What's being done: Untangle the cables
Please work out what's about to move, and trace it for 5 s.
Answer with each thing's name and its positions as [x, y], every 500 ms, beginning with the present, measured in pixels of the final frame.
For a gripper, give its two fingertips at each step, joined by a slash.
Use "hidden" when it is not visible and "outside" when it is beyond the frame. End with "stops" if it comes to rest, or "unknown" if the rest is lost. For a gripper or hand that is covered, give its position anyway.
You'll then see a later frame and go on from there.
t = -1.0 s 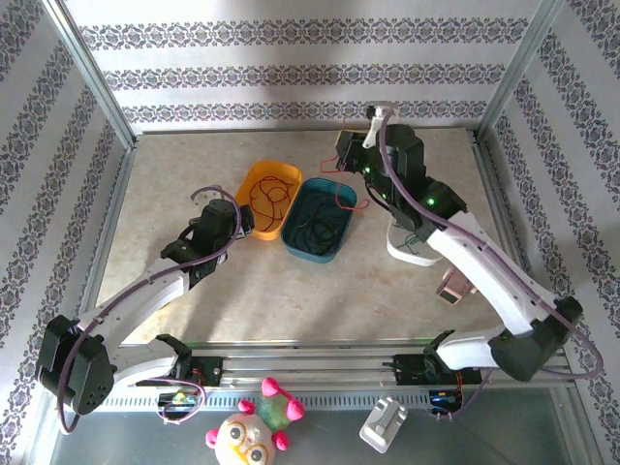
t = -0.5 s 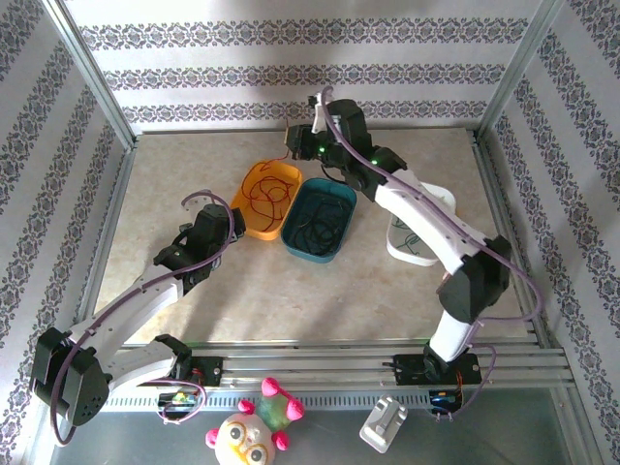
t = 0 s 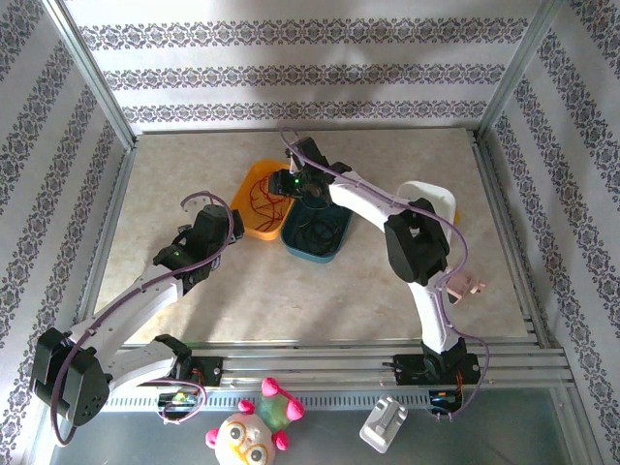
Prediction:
red cable: [272, 196] [272, 196] [272, 196] [270, 195] [262, 194] [253, 193] stops
red cable: [270, 201] [270, 201] [270, 201] [269, 200] [260, 199] [252, 198] stops
orange bin: [265, 200] [265, 200] [265, 200] [264, 199] [254, 198] [245, 197] stops
white bin: [420, 223] [420, 223] [420, 223] [417, 221] [399, 211] [381, 201] stops
green cables: hidden [414, 227] [414, 227] [410, 225] [393, 215] [376, 205] stops
robot's left gripper: [198, 225]/[230, 215] [184, 225]/[216, 212] [156, 242]/[186, 225] [159, 243]/[188, 226] [160, 244]/[190, 227] [152, 245]/[185, 227] [148, 244]/[181, 234] [163, 226]/[197, 219] [172, 216]/[206, 212] stops
robot's right gripper: [272, 187]/[286, 189] [326, 164]/[346, 168] [445, 240]/[463, 257] [452, 239]/[466, 256] [424, 219]/[439, 231] [429, 206]/[452, 218] [417, 235]/[452, 243] [406, 215]/[439, 218] stops

